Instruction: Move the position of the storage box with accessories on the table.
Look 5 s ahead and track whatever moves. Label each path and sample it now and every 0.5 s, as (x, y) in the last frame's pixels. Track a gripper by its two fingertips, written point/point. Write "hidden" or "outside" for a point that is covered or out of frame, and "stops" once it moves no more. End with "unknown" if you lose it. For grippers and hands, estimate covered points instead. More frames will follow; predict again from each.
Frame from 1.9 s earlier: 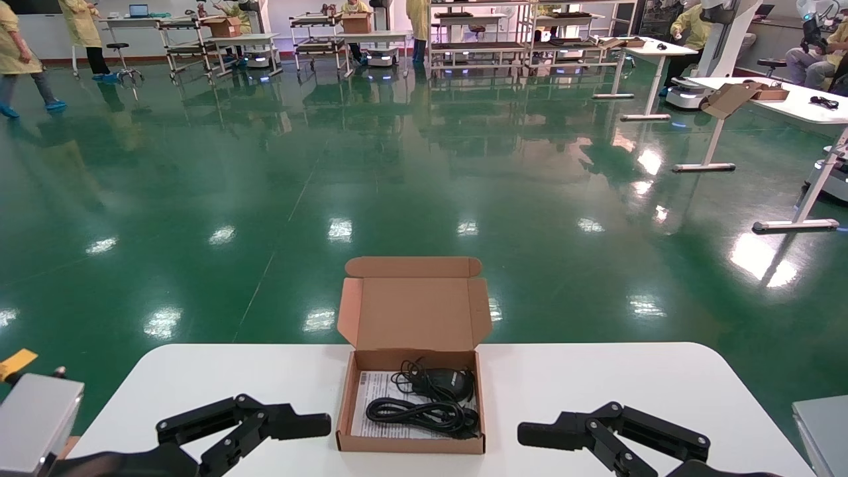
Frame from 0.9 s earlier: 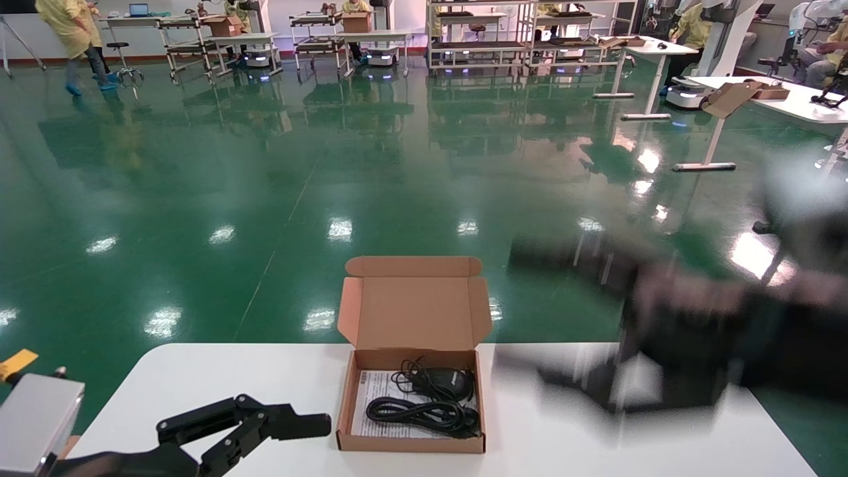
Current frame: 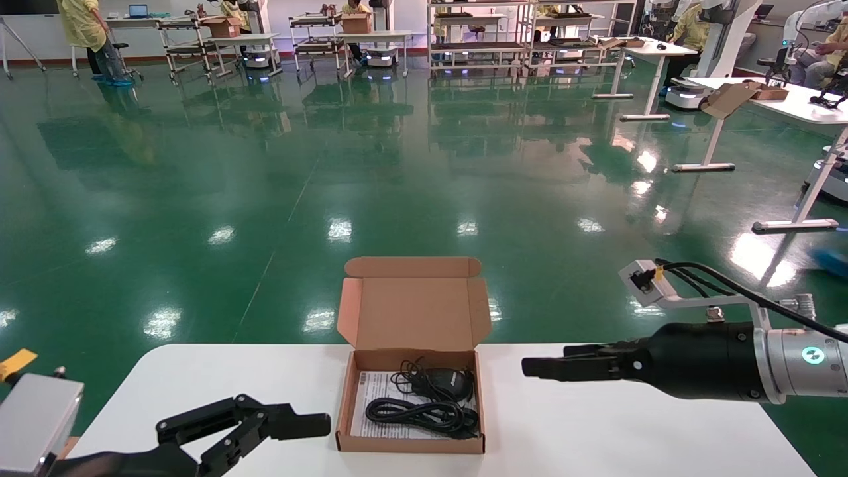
robot's right gripper: (536, 371)/(567, 358) (552, 373)/(588, 368) (511, 379)/(553, 382) (487, 391)/(530, 389) (475, 389)/(517, 386) (473, 404)/(516, 402) (476, 415)/(519, 413) (477, 415)/(517, 413) (481, 429)/(509, 427) (492, 440)/(503, 439) (511, 420)/(513, 419)

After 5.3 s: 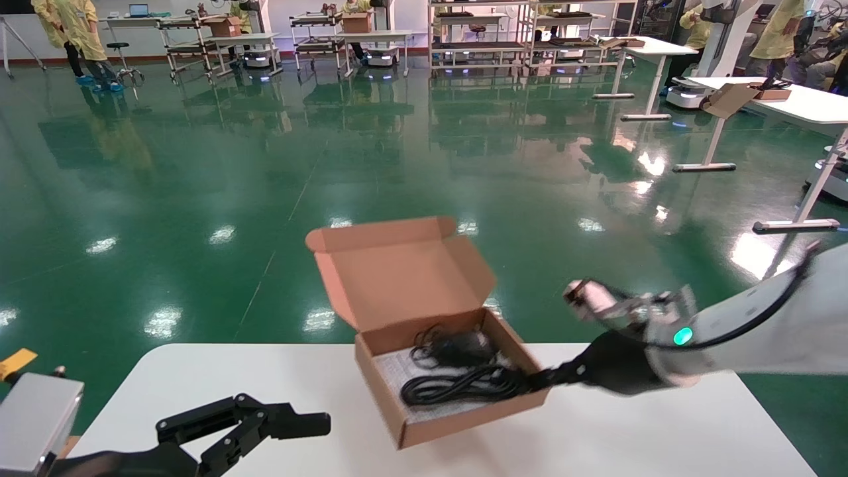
open cardboard box with accessories: (425, 329) (577, 247) (670, 285) (687, 336) (689, 350) (693, 367) stops
robot's right gripper: (543, 382)/(545, 382) (670, 311)/(673, 311) (778, 354)/(781, 354) (795, 431)/(799, 431) (808, 429)/(812, 429) (808, 426)/(814, 426) (784, 398)/(807, 399) (738, 337)/(780, 347) (717, 317)/(763, 334) (663, 319)/(703, 329) (599, 331)/(631, 325)

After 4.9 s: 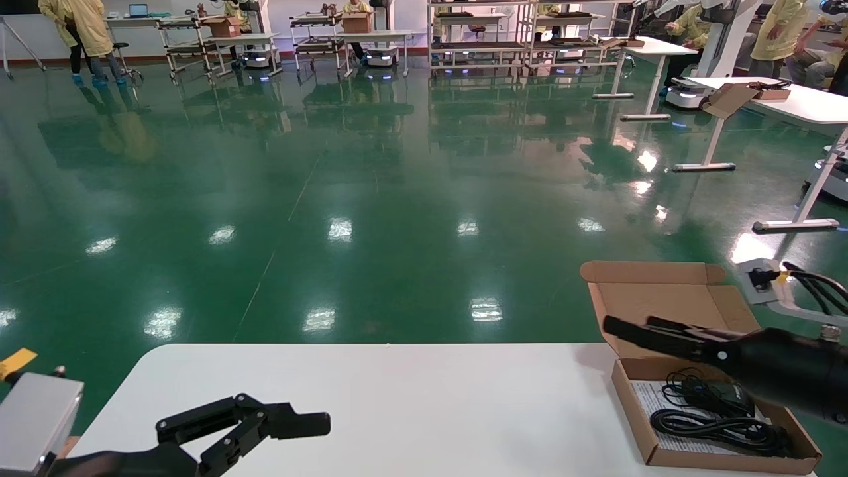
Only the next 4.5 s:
robot's right gripper: (610, 327)/(643, 325) (563, 361)/(588, 335) (537, 476)/(549, 391) outside outside outside/(533, 476) stops

